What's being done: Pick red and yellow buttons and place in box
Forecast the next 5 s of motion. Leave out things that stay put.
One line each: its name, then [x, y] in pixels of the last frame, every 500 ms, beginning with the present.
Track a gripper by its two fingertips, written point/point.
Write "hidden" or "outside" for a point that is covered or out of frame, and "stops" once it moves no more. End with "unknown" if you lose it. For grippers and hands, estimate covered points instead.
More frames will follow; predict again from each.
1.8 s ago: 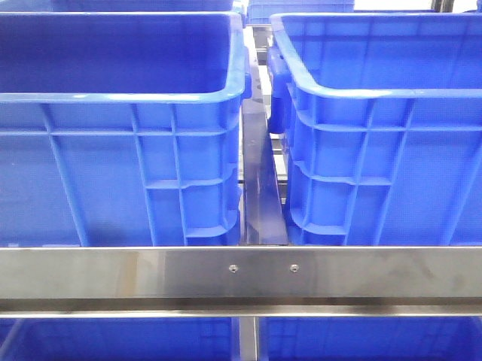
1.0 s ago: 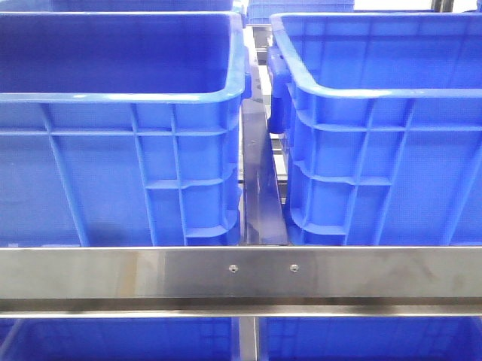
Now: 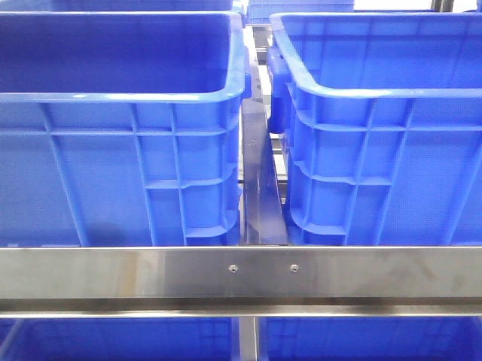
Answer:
left gripper: outside outside outside [63, 64]/[108, 61] [88, 126]/[124, 122] [101, 143]/[120, 141] [99, 129]/[118, 127] outside outside outside outside

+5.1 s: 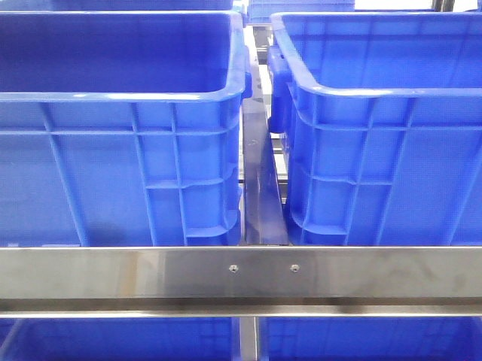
right gripper: outside outside outside outside outside outside outside outside outside [425, 20]/[445, 20] [413, 43]/[434, 44]

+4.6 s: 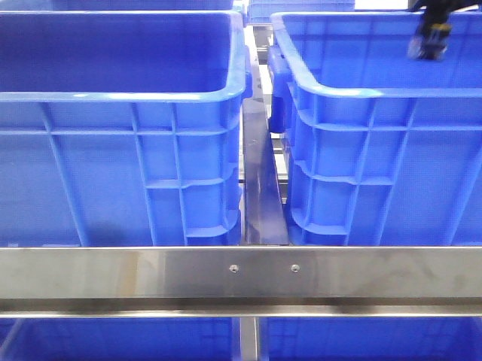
red push button: [432, 34] hidden hidden hidden hidden [392, 105] stops
right gripper: [425, 20]/[445, 20] [410, 49]/[431, 50] [396, 78]/[417, 79] [382, 108]/[403, 108] outside outside outside outside outside outside outside

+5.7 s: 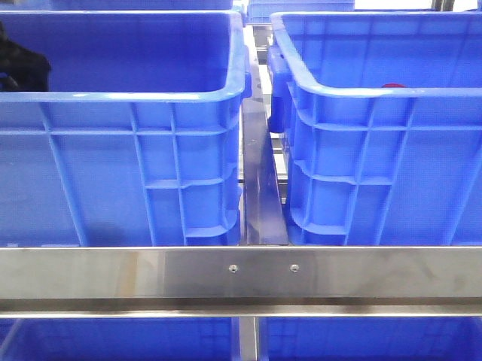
yellow push button: hidden hidden [41, 100] [28, 28] hidden hidden hidden hidden hidden hidden hidden
left gripper: [4, 123]/[44, 119] [17, 143]/[36, 141] [20, 119]/[40, 116] [15, 42]/[37, 34] outside outside outside outside outside outside outside

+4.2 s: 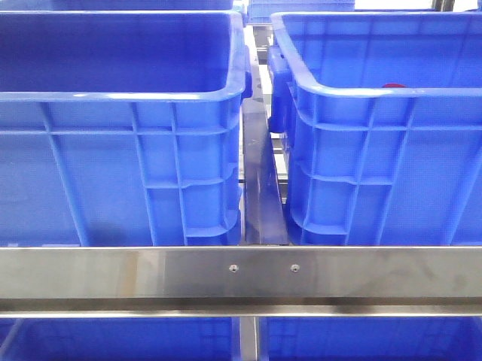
yellow push button: hidden hidden hidden hidden hidden hidden [463, 29] [472, 68] [460, 93] [457, 94] hidden
right gripper: outside outside outside outside outside outside [456, 11]/[477, 11] [463, 57]/[480, 58] [450, 83]/[471, 83] [447, 84]/[468, 85] [445, 94]/[466, 95]

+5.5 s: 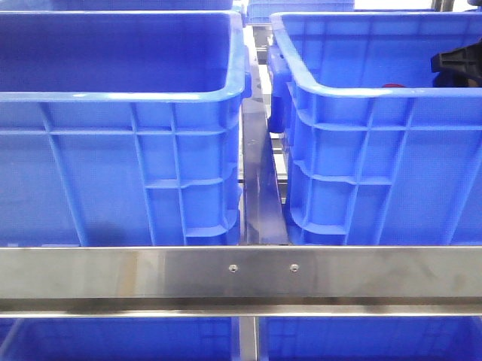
right gripper: [440, 95]/[470, 96] [431, 92]/[480, 94] outside outside outside outside outside outside outside outside outside

